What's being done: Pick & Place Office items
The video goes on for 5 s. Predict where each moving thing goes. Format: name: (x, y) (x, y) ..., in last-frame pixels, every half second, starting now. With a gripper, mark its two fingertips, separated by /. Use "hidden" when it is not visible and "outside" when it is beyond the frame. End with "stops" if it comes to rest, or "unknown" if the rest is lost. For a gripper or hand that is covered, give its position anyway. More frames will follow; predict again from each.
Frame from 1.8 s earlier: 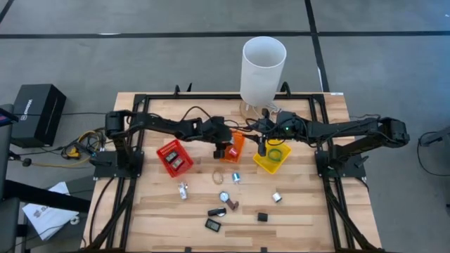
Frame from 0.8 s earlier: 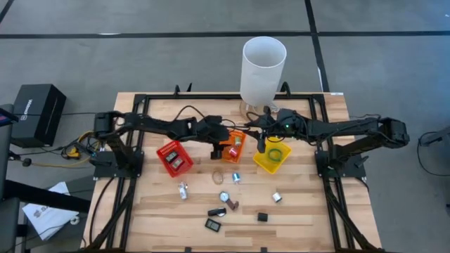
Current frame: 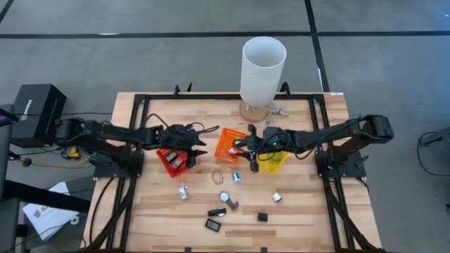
brown-strap wristwatch: (229, 201) (229, 201) (229, 201) (229, 201) (229, 201) (229, 201) (229, 200) (239, 195) (259, 173) (268, 155) (267, 149)
yellow basket: (272, 155) (272, 155) (272, 155) (272, 155) (272, 155) (272, 155) (272, 155) (272, 155) (272, 154) (275, 150) (275, 144)
robot's left gripper: (207, 146)/(208, 152) (207, 158)/(207, 164) (207, 169)/(206, 175) stops
robot's right gripper: (232, 154)/(232, 148) (227, 184)/(225, 177) (225, 203)/(223, 197) (229, 211)/(226, 205) (233, 212)/(230, 206) (237, 209)/(235, 204) (235, 208)/(234, 205) (241, 199)/(241, 199) (262, 166)/(262, 166) (278, 141)/(278, 141) (269, 147)/(269, 147)

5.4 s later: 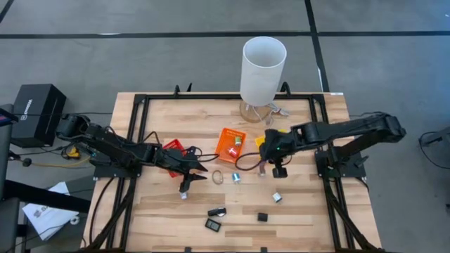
brown-strap wristwatch: (263, 167) (278, 144) (271, 141) (272, 150) stops
robot's left gripper: (208, 172)/(207, 178) (208, 172)/(207, 178) (208, 172)/(207, 178) (208, 172)/(207, 178) (208, 172)/(207, 178) (208, 172)/(207, 178) (208, 172)/(207, 178) (210, 177)/(209, 183) (217, 209)/(213, 218) (220, 221)/(215, 231) (217, 222)/(212, 231)
robot's right gripper: (262, 159)/(262, 159) (277, 132)/(277, 132) (276, 132)/(276, 132) (273, 139)/(273, 139) (272, 140)/(273, 138) (264, 140)/(266, 134) (257, 147)/(258, 140) (249, 160)/(249, 153) (246, 174)/(245, 167) (248, 185)/(246, 177) (247, 182)/(246, 175)

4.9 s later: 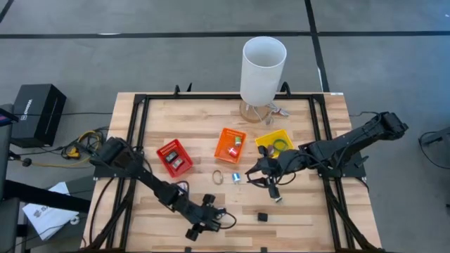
robot's left gripper: (217, 221)/(213, 230) (215, 223)/(211, 232) (214, 221)/(210, 229) (214, 215)/(212, 222) (200, 176)/(200, 183) (185, 160)/(187, 166) (175, 154)/(178, 160) (177, 153)/(181, 162) (188, 152)/(191, 161) (195, 151)/(198, 161) (196, 151)/(198, 160)

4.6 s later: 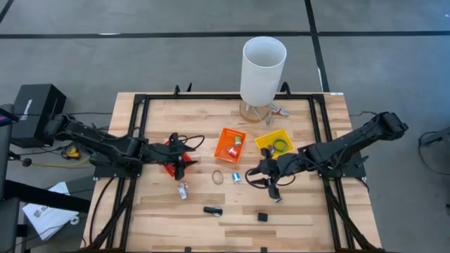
robot's right gripper: (249, 182)/(249, 175) (248, 170)/(249, 164) (238, 170)/(241, 165) (235, 178)/(239, 174) (235, 177)/(239, 173) (233, 181)/(237, 177) (233, 178)/(240, 172) (233, 182)/(241, 176) (231, 180)/(239, 174) (231, 181)/(237, 175) (223, 186)/(223, 177)

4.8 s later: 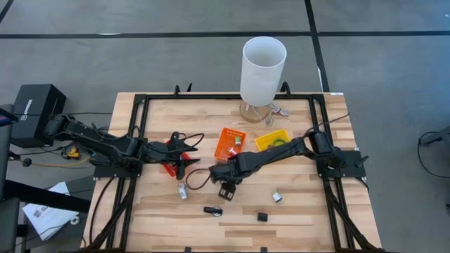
robot's right gripper: (227, 186)/(231, 178) (225, 181)/(222, 173) (223, 175)/(220, 168) (223, 177)/(220, 170) (225, 179)/(222, 172) (240, 177)/(239, 169) (244, 178)/(244, 170) (248, 181)/(247, 172) (254, 177)/(254, 168) (283, 164)/(287, 157) (301, 161)/(308, 158)

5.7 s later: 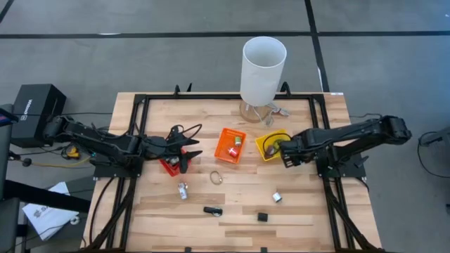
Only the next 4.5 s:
robot's right gripper: (298, 162)/(305, 159) (298, 159)/(305, 157) (297, 160)/(305, 158) (297, 162)/(305, 160) (297, 161)/(305, 160) (298, 163)/(306, 161) (297, 163)/(305, 161) (297, 164)/(303, 161) (285, 172)/(291, 169) (252, 168)/(256, 164)

